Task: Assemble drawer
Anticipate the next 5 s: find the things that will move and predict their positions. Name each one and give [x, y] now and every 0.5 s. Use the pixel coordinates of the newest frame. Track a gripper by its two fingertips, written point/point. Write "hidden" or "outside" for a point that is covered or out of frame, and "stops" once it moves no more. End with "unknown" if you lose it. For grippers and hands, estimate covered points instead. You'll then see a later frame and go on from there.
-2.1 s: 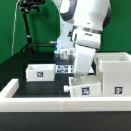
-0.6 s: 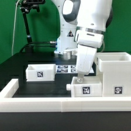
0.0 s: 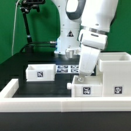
white robot gripper: [80, 82]/[81, 80] [80, 82]/[80, 80] [80, 82]/[80, 80] [79, 82]/[79, 80] [78, 82]/[78, 81] [79, 82]/[78, 81] [80, 83]/[80, 81] [81, 82]/[81, 81] [81, 82]/[81, 81] [80, 82]/[80, 80] [79, 82]/[79, 81]

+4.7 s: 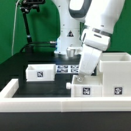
white robot gripper: [79, 81]/[80, 80] [79, 82]/[79, 81] [79, 83]/[79, 81] [79, 83]/[79, 81] [78, 83]/[78, 81] [77, 83]/[77, 81] [77, 82]/[77, 81] [77, 82]/[77, 81] [77, 82]/[77, 80] [77, 81]/[76, 80] [79, 80]/[78, 79]

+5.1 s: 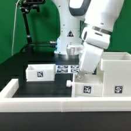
white drawer with round knob: [87, 86] [86, 87] [86, 86] [85, 86] [84, 86] [79, 88] [77, 88] stops
white robot gripper: [79, 80]/[79, 78] [79, 80]/[79, 79] [79, 79]/[79, 78] [78, 79]/[77, 77] [76, 78]/[75, 76] [76, 79]/[75, 72] [70, 76]/[70, 68] [61, 71]/[62, 64] [58, 71]/[59, 64] [54, 71]/[56, 64] [61, 73]/[60, 66]

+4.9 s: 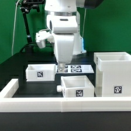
white drawer with round knob: [77, 88] [77, 88] [77, 88] [77, 88] [76, 88] [75, 87] [75, 86] [75, 86] [75, 86] [74, 86] [74, 87]
white robot gripper: [61, 72]/[60, 65] [63, 76]/[61, 68] [66, 79]/[62, 71] [68, 83]/[63, 74] [66, 84]/[64, 79] [65, 82]/[64, 80] [65, 80]/[64, 79] [65, 79]/[64, 77] [65, 77]/[65, 76] [64, 77]/[64, 75] [64, 79]/[64, 74]

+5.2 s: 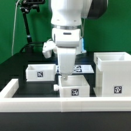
white drawer with round knob: [73, 88] [74, 88] [73, 87] [73, 87] [73, 87] [74, 87] [77, 87] [78, 87] [78, 86] [79, 87] [78, 88]
white robot gripper: [64, 80]/[64, 72] [64, 85]/[63, 76] [63, 86]/[63, 79] [63, 86]/[62, 81] [62, 86]/[62, 83] [64, 85]/[64, 83] [67, 85]/[67, 83] [68, 83]/[68, 81] [69, 82]/[69, 80] [70, 82]/[70, 79] [70, 83]/[69, 79]

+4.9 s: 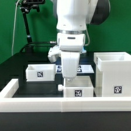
white drawer with round knob: [78, 88] [78, 88] [78, 88] [78, 88] [77, 88] [76, 87] [75, 85] [80, 85] [83, 85] [86, 85] [87, 86]
white robot gripper: [69, 82]/[69, 79] [71, 87]/[70, 77] [69, 90]/[69, 81] [69, 88]/[69, 83] [69, 87]/[69, 84] [68, 86]/[68, 83] [68, 84]/[68, 81] [72, 83]/[72, 80] [74, 84]/[73, 81] [77, 84]/[76, 81] [78, 85]/[77, 82]

